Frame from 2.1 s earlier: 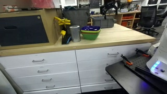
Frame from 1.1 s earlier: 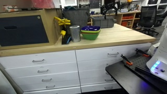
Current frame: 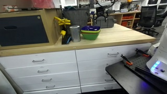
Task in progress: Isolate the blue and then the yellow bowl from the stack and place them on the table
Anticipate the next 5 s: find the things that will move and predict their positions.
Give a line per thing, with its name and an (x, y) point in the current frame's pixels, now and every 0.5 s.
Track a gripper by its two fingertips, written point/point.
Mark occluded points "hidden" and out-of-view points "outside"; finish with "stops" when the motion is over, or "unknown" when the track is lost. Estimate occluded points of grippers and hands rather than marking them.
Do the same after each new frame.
blue bowl: (91, 31) (91, 31) (91, 31) (91, 31) (90, 29) (90, 27) (90, 23) (91, 16) (102, 13) (105, 16) (109, 20)
gripper: (105, 22)/(97, 24) (104, 24)/(96, 25) (103, 26)/(96, 27) (101, 28)/(98, 29) (99, 27)/(98, 28) (99, 24)/(98, 24) (97, 18)/(97, 18) (100, 10)/(100, 10) (112, 8)/(111, 8) (118, 11)/(118, 11) (118, 16)/(117, 16)

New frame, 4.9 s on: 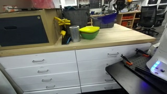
blue bowl: (108, 19) (113, 23) (118, 26) (118, 27) (118, 29) stops
yellow bowl: (89, 31) (89, 31) (89, 31) (89, 31) (89, 31) (89, 31) (89, 31) (89, 31) (89, 31) (88, 31) (87, 29)
gripper: (117, 15)/(117, 15) (122, 20)/(122, 20) (128, 22)/(127, 22) (128, 25)/(128, 25) (127, 26)/(126, 26) (124, 24)/(117, 23) (115, 18)/(106, 18) (109, 21)/(101, 22) (102, 27)/(94, 27) (98, 29)/(94, 29) (95, 28)/(95, 28)

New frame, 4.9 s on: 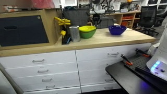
yellow bowl: (87, 30) (86, 27) (85, 23) (84, 19) (86, 15) (91, 14) (96, 14) (100, 17) (100, 21) (98, 24) (96, 27)
gripper: (96, 28)/(95, 28) (94, 27)/(94, 27) (94, 23)/(93, 23) (94, 15)/(93, 15) (97, 11)/(96, 10) (101, 9)/(101, 9) (105, 11)/(105, 11) (108, 14)/(108, 14) (107, 19)/(107, 19) (106, 22)/(106, 22) (103, 26)/(103, 26)

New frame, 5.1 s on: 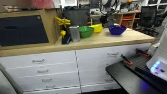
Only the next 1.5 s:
gripper: (103, 27)/(102, 27) (102, 27)/(100, 26) (104, 24)/(98, 24) (108, 14)/(100, 16)

